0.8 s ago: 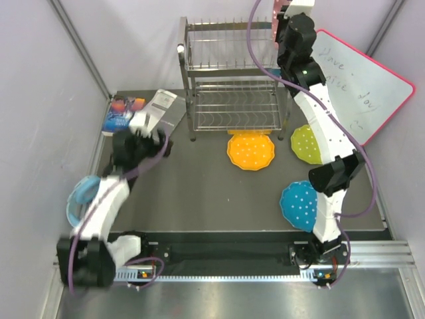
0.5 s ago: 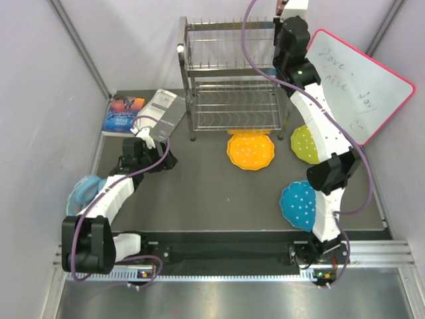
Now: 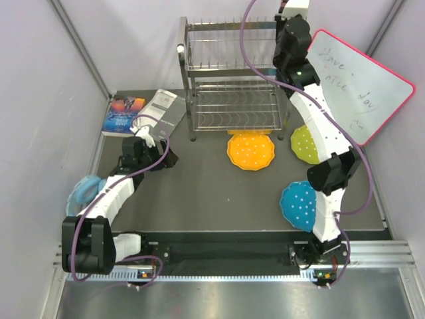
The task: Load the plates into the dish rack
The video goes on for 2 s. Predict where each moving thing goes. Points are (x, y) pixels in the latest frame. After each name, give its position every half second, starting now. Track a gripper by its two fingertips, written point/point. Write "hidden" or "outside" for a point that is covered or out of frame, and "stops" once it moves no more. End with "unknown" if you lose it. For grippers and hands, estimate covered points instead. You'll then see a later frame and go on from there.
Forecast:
robot's right gripper: (290, 19)/(296, 19) (290, 29)/(295, 29) (288, 28)/(299, 27) outside (305, 110)/(332, 102)

